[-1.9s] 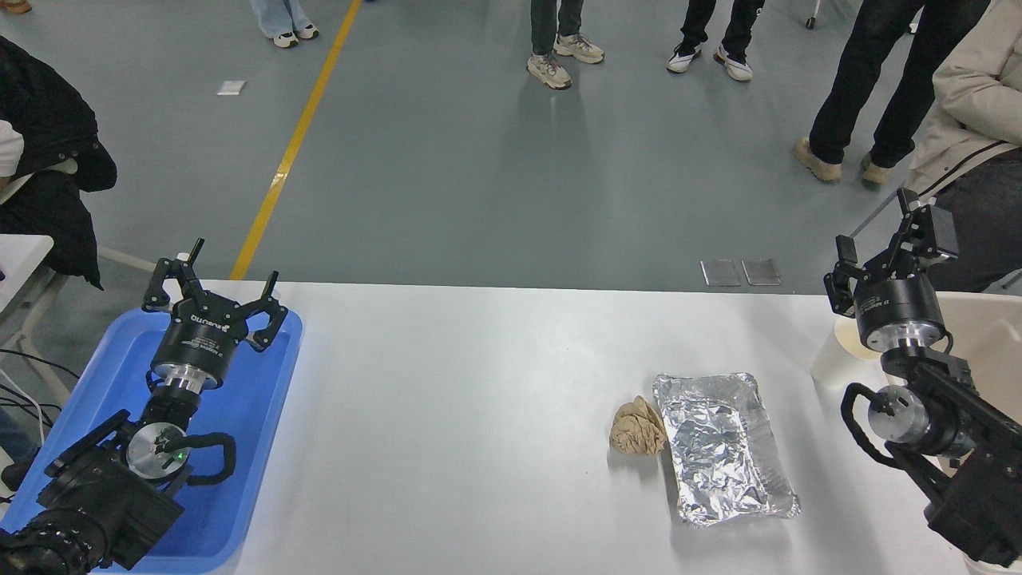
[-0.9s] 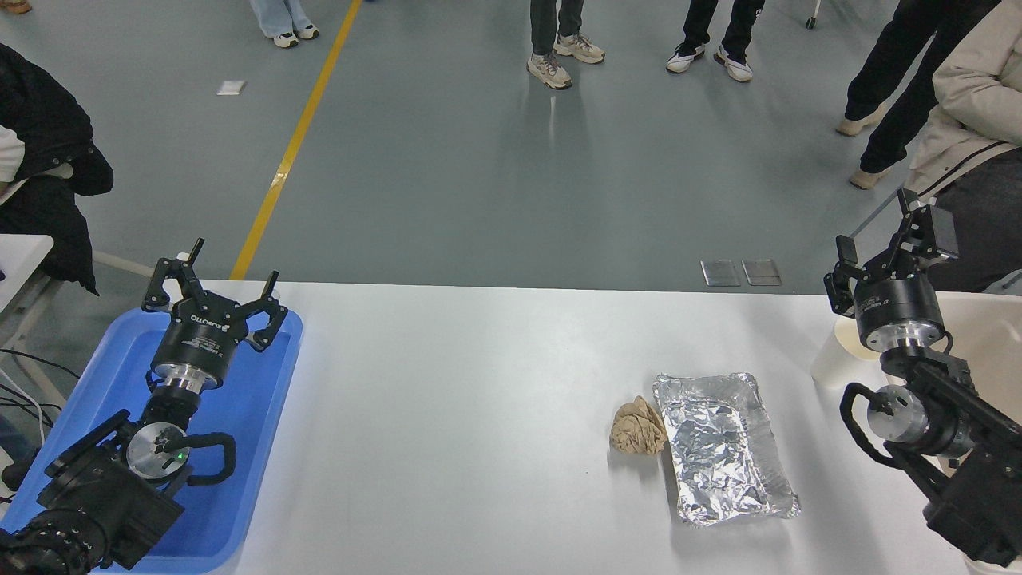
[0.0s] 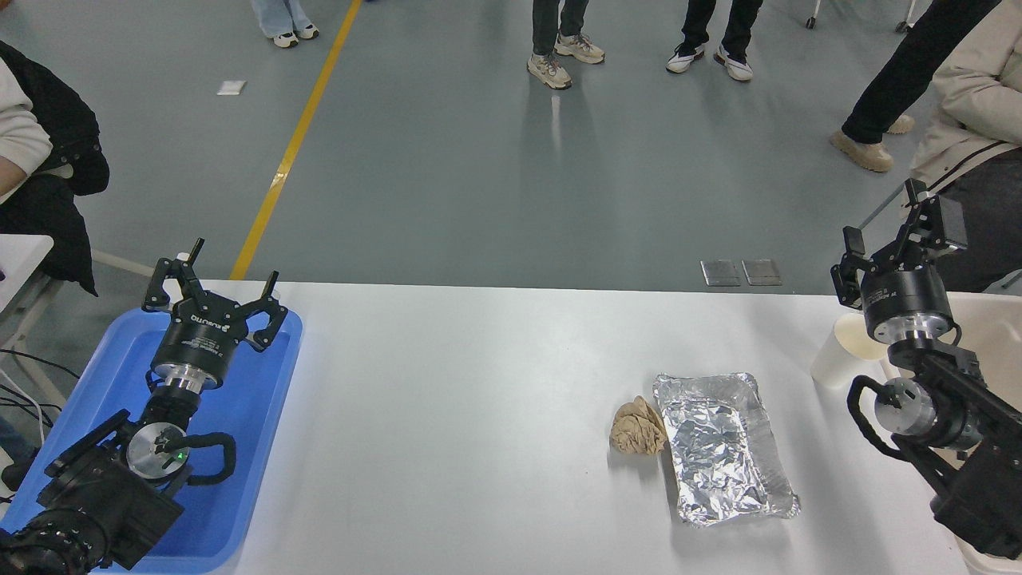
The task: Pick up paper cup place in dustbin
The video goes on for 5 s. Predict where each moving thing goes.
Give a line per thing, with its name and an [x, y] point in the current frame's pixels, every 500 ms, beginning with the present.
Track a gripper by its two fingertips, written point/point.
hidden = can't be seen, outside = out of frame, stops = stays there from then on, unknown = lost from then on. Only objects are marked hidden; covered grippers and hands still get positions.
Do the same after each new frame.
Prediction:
robot's right gripper: [908, 185]/[851, 229] [935, 137]/[879, 187] [904, 93]/[908, 147] [898, 132]/[952, 167] [870, 192]/[939, 218] [861, 231]/[936, 253] [866, 284]/[940, 299] [877, 315]/[949, 324] [890, 334]/[960, 357] [862, 345]/[924, 370] [873, 371]/[873, 371]

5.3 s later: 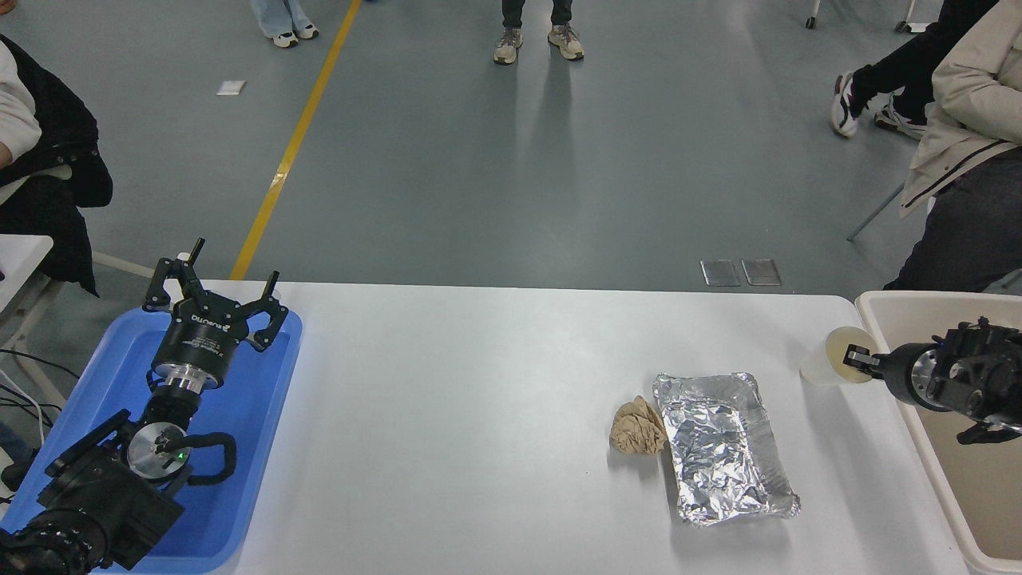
white paper cup: [838, 356] [884, 307] [957, 212] [992, 170] [1019, 171] hidden hidden hidden hidden hidden hidden
robot's right gripper: [866, 369]/[866, 369] [904, 325]/[904, 325] [1000, 218]/[1000, 218] outside outside outside outside outside outside [1006, 233]/outside [919, 189]/[981, 224]

